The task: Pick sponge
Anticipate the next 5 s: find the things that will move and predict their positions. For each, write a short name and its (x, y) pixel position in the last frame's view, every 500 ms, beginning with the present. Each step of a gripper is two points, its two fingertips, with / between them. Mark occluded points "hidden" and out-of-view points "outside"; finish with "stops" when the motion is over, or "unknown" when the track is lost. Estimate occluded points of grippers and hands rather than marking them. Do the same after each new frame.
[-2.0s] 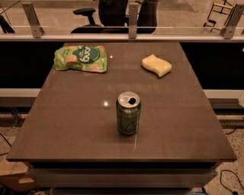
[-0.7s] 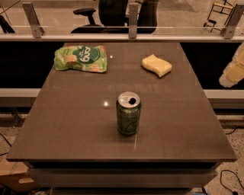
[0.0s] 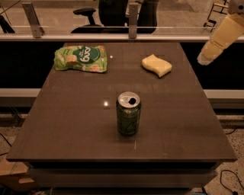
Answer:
robot gripper: (202, 61)/(242, 40) (189, 50)/(240, 28) (175, 44)/(229, 21) (166, 46)/(219, 22) (160, 51)/(212, 27) (154, 57)/(204, 35) (147, 64)/(194, 43) (143, 72)/(185, 50) (140, 73)/(181, 50) (139, 72)/(178, 49) (135, 71)/(173, 47)

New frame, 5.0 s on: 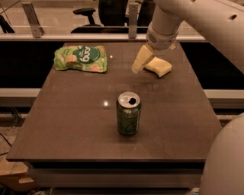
robot gripper: (135, 71)/(173, 47) (133, 71)/(169, 49) (135, 69)/(171, 48) (139, 67)/(175, 47) (142, 66)/(177, 47) (141, 71)/(174, 53) (140, 75)/(170, 59) (141, 75)/(169, 60) (146, 72)/(165, 60) (150, 69)/(161, 60) (151, 67)/(163, 58)

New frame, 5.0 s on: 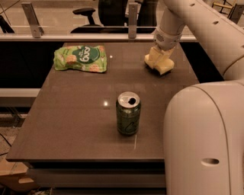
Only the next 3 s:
yellow sponge: (159, 63) (164, 57) (167, 48) (170, 38) (173, 28) (173, 24) (173, 21)
robot gripper: (151, 67)/(163, 58) (155, 60)/(167, 52) (159, 52)/(171, 43) (161, 42)/(174, 33) (164, 32)/(177, 24) (164, 29)/(177, 20) (163, 26)/(177, 17)

